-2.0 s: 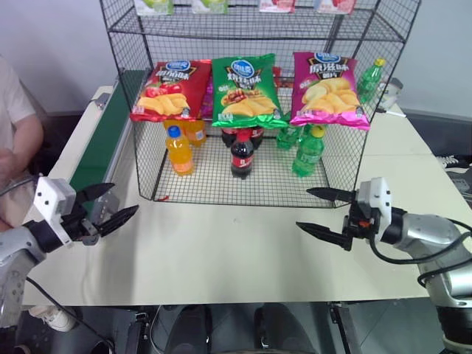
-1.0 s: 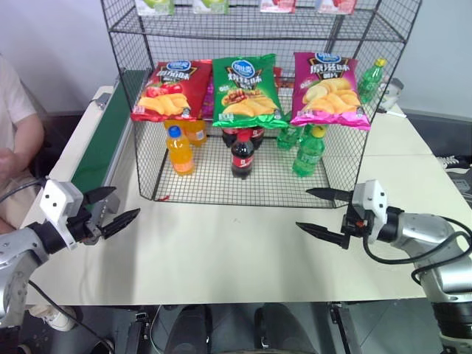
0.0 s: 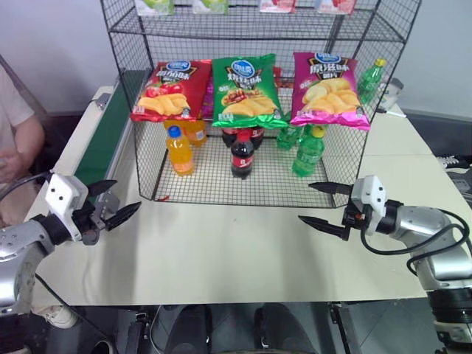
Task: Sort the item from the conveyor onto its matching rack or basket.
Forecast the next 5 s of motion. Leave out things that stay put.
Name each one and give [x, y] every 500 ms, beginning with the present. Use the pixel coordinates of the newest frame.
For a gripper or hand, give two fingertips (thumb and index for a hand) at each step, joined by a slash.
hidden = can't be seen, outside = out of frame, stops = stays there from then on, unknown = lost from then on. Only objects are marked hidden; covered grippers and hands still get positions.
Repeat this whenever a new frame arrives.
green chip bag: [247, 91] [248, 91] [191, 89] [50, 84] [15, 117] [10, 122] [31, 102] [88, 31] [128, 78] [124, 98] [113, 115]
left gripper: [117, 181]/[142, 202] [123, 179]/[146, 201] [125, 176]/[148, 199] [129, 166]/[153, 189] [133, 170]/[156, 193] [139, 175]/[161, 197] [138, 173]/[160, 196] [139, 178]/[159, 200] [140, 175]/[160, 199] [143, 175]/[163, 198] [116, 178]/[141, 202]
right gripper: [308, 185]/[298, 216] [307, 193]/[298, 225] [303, 196]/[295, 229] [299, 192]/[293, 226] [299, 193]/[291, 226] [299, 195]/[291, 227] [299, 187]/[290, 220] [298, 179]/[288, 209] [300, 167]/[287, 196] [300, 167]/[286, 195] [291, 175]/[281, 205]
hand on the right: [13, 153]/[20, 163] outside [212, 94]/[226, 110] outside [15, 87]/[22, 100] [19, 91]/[26, 87] [22, 120]/[27, 125] [74, 22]/[77, 31] [123, 79]/[130, 86] outside outside
hand on the left: [2, 156]/[4, 176] [7, 160]/[7, 181] [15, 159]/[10, 180] [16, 160]/[8, 179] outside outside outside [21, 145]/[15, 163] [23, 145]/[16, 164] [25, 144]/[16, 164] [16, 159]/[9, 176]

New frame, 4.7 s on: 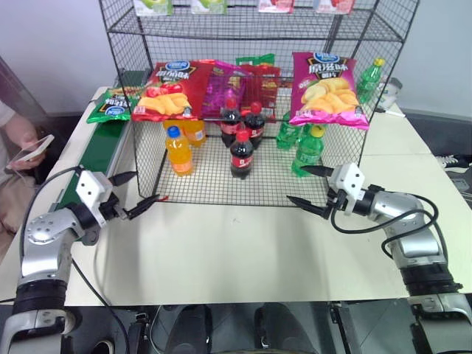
green chip bag: [117, 105] [111, 122] [105, 139] [94, 162] [83, 188] [76, 212] [80, 225] [92, 233] [162, 230] [202, 219] [216, 216]
left gripper: [138, 173]/[160, 195] [102, 182]/[129, 208] [66, 191]/[97, 221] [43, 205]/[68, 239] [37, 215]/[63, 246] [52, 222]/[68, 244] [76, 230]/[80, 239] [87, 233]/[95, 237] [148, 229]/[157, 238] [179, 218]/[187, 226] [189, 217]/[196, 223]
right gripper: [299, 167]/[286, 196] [285, 180]/[277, 211] [271, 192]/[268, 226] [250, 191]/[248, 229] [239, 193]/[238, 234] [245, 194]/[243, 234] [246, 191]/[244, 230] [246, 187]/[243, 226] [257, 202]/[267, 235] [266, 208]/[273, 241] [257, 213]/[260, 235]
hand on the left: [22, 146]/[13, 166] [12, 168]/[7, 183] [1, 190]/[1, 199] outside outside outside outside outside [9, 199]/[3, 213] [12, 200]/[8, 237] [13, 201]/[7, 236]

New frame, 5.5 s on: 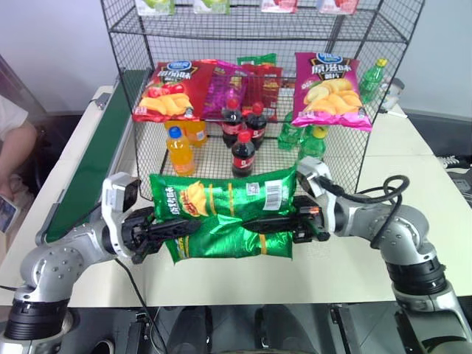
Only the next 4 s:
green chip bag: [226, 215] [234, 153] [241, 102] [261, 85] [256, 84] [263, 85] [263, 86] [260, 88] [257, 89]
left gripper: [195, 218]/[202, 224] [161, 184]/[165, 203] [142, 161]/[158, 181] [145, 158]/[167, 182] [149, 160]/[172, 184] [151, 159]/[175, 183] [152, 160]/[176, 184] stops
right gripper: [243, 217]/[241, 225] [256, 158]/[253, 167] [264, 105]/[260, 117] [273, 88]/[266, 99] [269, 90]/[262, 100] [272, 93]/[265, 104] [267, 90]/[255, 105] [258, 86]/[241, 107] [249, 81]/[227, 109]
hand on the left: [13, 201]/[4, 229] [14, 197]/[7, 240] [13, 195]/[5, 223] outside outside outside outside outside outside

